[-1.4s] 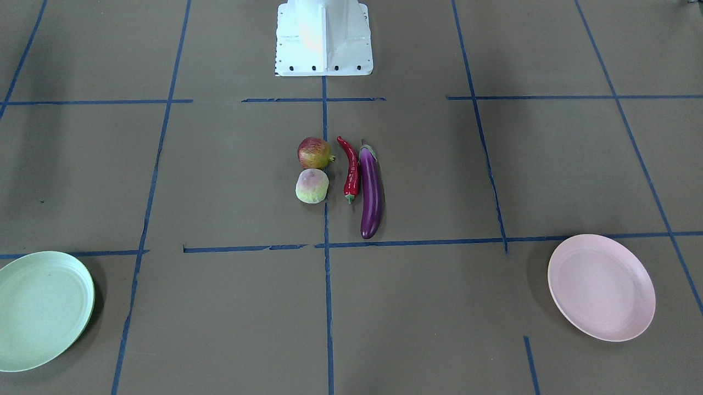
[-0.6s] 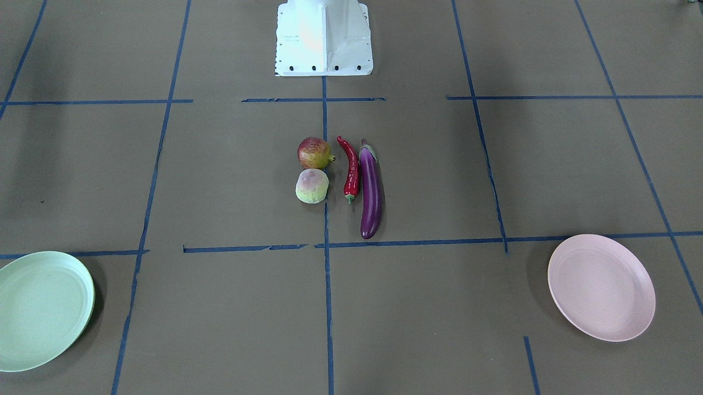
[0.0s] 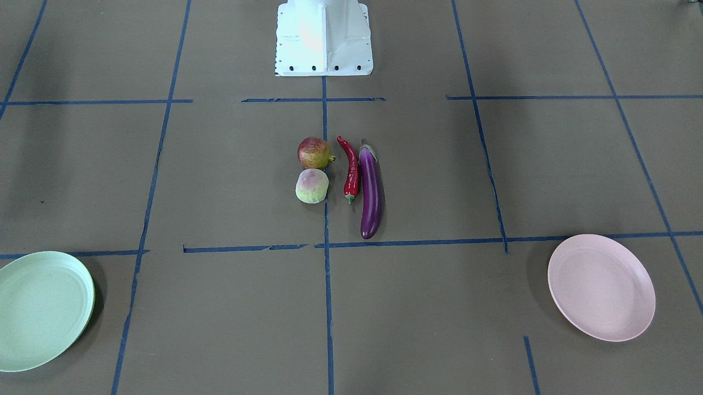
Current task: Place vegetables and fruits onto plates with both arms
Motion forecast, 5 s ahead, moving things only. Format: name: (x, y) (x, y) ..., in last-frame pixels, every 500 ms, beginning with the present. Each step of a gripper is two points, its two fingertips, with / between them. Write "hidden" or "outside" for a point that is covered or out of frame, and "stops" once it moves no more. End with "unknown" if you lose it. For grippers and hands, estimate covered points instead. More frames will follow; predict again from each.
pale green peach: (312, 187) (312, 187) (312, 187) (312, 187) (312, 187) (312, 187) (312, 187) (312, 187) (312, 187) (311, 187) (291, 193)
robot's right gripper: outside outside outside outside (55, 138)/(6, 143) (190, 150)/(145, 150) (285, 163)/(244, 158) (325, 189)/(288, 183) (325, 193)/(290, 184) (326, 189)/(291, 179) (326, 187)/(294, 178)

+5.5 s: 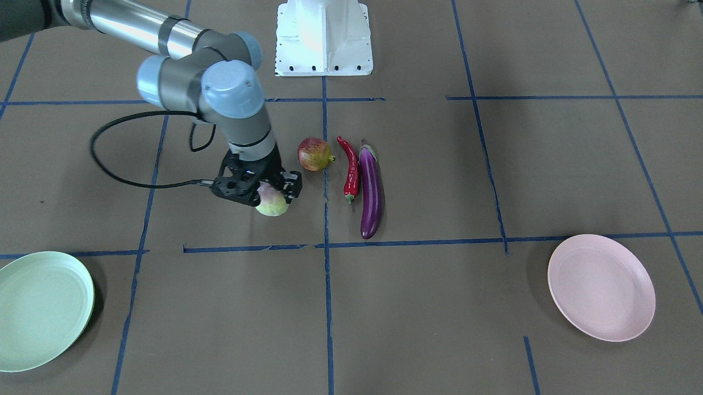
pale green peach: (272, 199) (123, 249) (76, 266) (28, 283) (13, 288) stops
purple eggplant: (370, 191) (370, 191) (370, 191) (370, 191) (370, 191) (370, 191) (371, 191) (372, 191) (386, 199) (482, 251) (553, 278)
robot's left gripper: outside outside/(694, 110) (698, 136)/(657, 126) (597, 149)/(557, 140) (471, 165)/(432, 160) (419, 195)/(381, 193) (392, 206)/(356, 204) (384, 208)/(361, 207) (396, 224)/(381, 224) (491, 266)/(476, 269) (591, 299)/(576, 303)
robot's right gripper: (277, 203)/(249, 196) (132, 248)/(97, 245) (39, 272)/(1, 271) (23, 283)/outside (4, 285)/outside (75, 254)/(28, 255) (180, 193)/(141, 193) (230, 162)/(194, 161) (275, 140)/(241, 136) (306, 135)/(273, 127) (320, 136)/(287, 127)

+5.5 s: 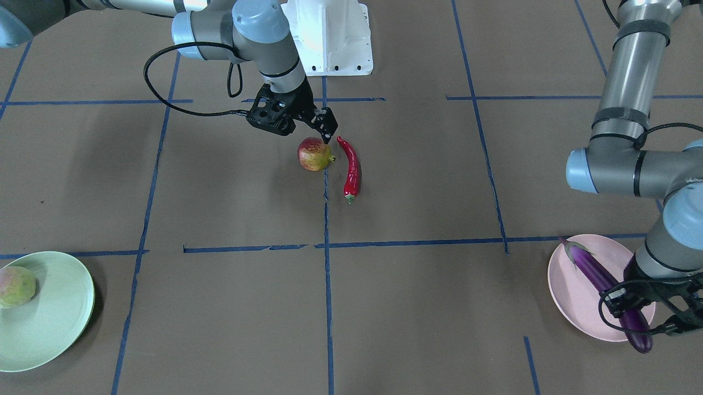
red pomegranate: (315, 154) (315, 154) (303, 161) (283, 172) (258, 186) (181, 228) (105, 269) (47, 300) (44, 304) (40, 307) (40, 308)
red chili pepper: (350, 169) (350, 169) (350, 169) (350, 169) (350, 169) (350, 169) (350, 169) (350, 169) (350, 169) (350, 169) (415, 200)
purple eggplant: (611, 295) (621, 298) stops
robot's left gripper: (645, 309)/(627, 312) (668, 306)/(623, 315) (668, 307)/(621, 316) (647, 303)/(601, 312) (545, 259)/(505, 260) (426, 209)/(388, 205) (369, 187)/(331, 182) (358, 182)/(321, 178) (365, 184)/(331, 182) (357, 182)/(335, 181) (389, 213)/(378, 214)
robot's right gripper: (327, 141)/(294, 131) (332, 148)/(299, 137) (331, 157)/(299, 146) (325, 160)/(298, 150) (274, 188)/(244, 177) (162, 250)/(126, 240) (77, 295)/(38, 284) (57, 307)/(18, 296) (52, 308)/(12, 297) (59, 307)/(11, 297) (82, 286)/(36, 279)

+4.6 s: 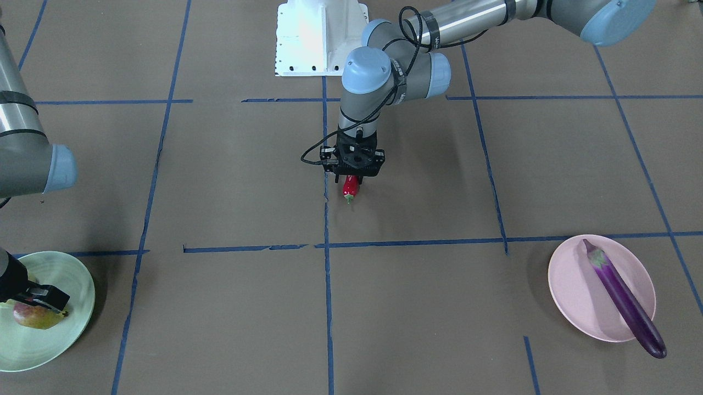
red chili pepper: (350, 169) (438, 210) (525, 252) (596, 286) stops
robot's left gripper: (353, 185)/(342, 185) (418, 229)/(406, 230) (570, 286)/(557, 289) (616, 306)/(603, 308) (619, 296)/(581, 299) (665, 259)/(625, 257) outside/(693, 216) outside outside outside outside/(699, 88)
robot's right gripper: (63, 305)/(14, 296) (87, 273)/(42, 268) (93, 233)/(51, 231) (97, 206)/(54, 207) (93, 196)/(51, 197) (34, 180)/outside outside outside outside outside outside

